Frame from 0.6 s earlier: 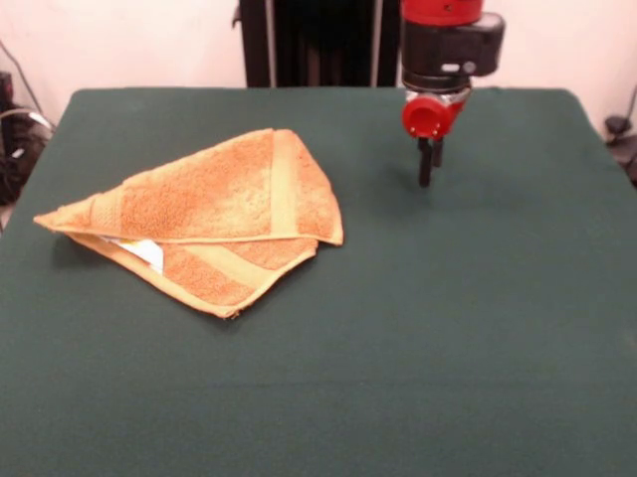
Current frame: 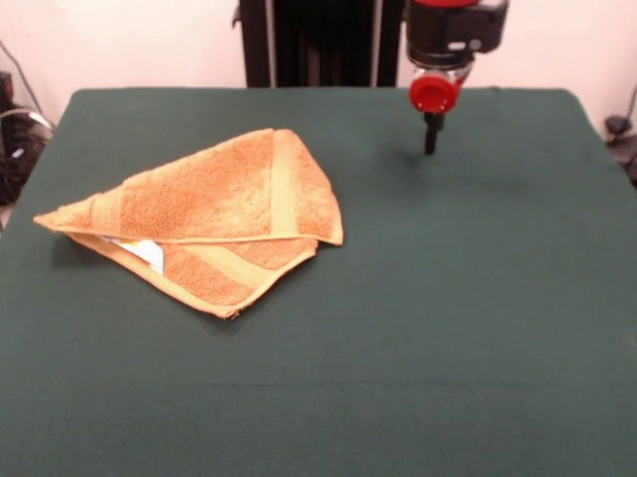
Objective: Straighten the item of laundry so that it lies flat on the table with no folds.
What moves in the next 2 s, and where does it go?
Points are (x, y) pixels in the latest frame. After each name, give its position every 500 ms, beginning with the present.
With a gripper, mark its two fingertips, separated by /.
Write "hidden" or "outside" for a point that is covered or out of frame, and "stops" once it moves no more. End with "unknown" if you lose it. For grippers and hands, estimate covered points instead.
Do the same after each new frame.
gripper: (435, 149)/(442, 132) (433, 143)/(438, 125) (423, 156)/(429, 138) (422, 162)/(428, 145) (413, 160)/(420, 143)

